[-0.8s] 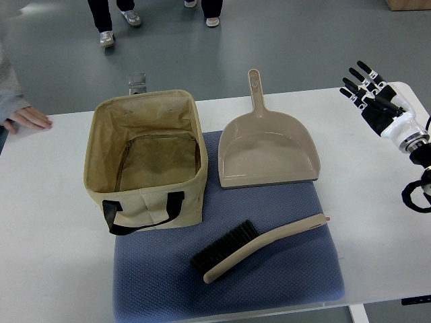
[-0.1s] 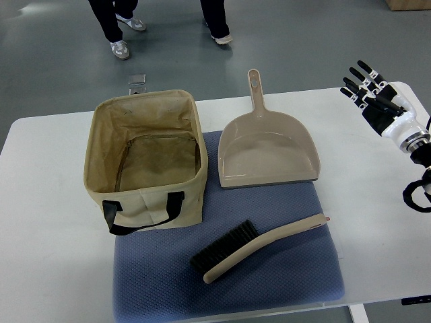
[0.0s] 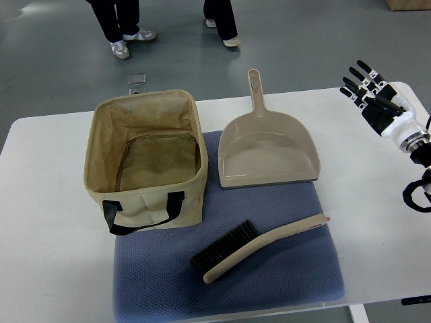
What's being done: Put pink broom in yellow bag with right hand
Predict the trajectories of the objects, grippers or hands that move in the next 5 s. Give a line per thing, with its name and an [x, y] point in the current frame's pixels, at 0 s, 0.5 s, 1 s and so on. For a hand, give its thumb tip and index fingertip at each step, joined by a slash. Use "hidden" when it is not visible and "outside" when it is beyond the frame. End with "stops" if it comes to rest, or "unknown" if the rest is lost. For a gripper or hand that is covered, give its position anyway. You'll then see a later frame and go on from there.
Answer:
pink broom with black bristles: [252, 248] [252, 248] [252, 248] [252, 248] [252, 248] [252, 248] [252, 248] [252, 248] [252, 248] [252, 248] [258, 208]
five-fingered robot hand: [366, 100]/[341, 90] [365, 99]/[340, 89] [365, 98]/[340, 88] [367, 98]/[338, 86] [344, 116]/[323, 97] [303, 168]/[285, 133] [292, 218]/[259, 174] [289, 228]/[259, 198] [287, 237]/[259, 221] [289, 239]/[267, 229] [295, 192]/[278, 184]

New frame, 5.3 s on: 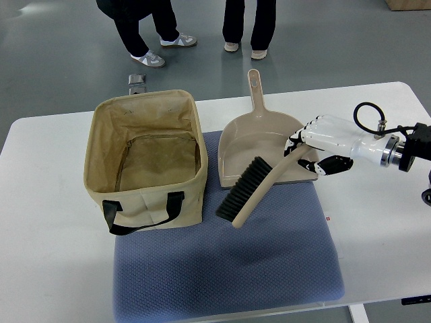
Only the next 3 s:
pink broom with black bristles: [261, 183] [234, 113] [193, 77] [156, 125] [157, 140] stops
five-fingered robot hand: [298, 162]/[285, 155] [281, 93]/[263, 77] [244, 55]/[223, 35] [204, 93]/[181, 67] [233, 105]/[200, 59] [276, 104]/[247, 71] [319, 103]/[294, 82]

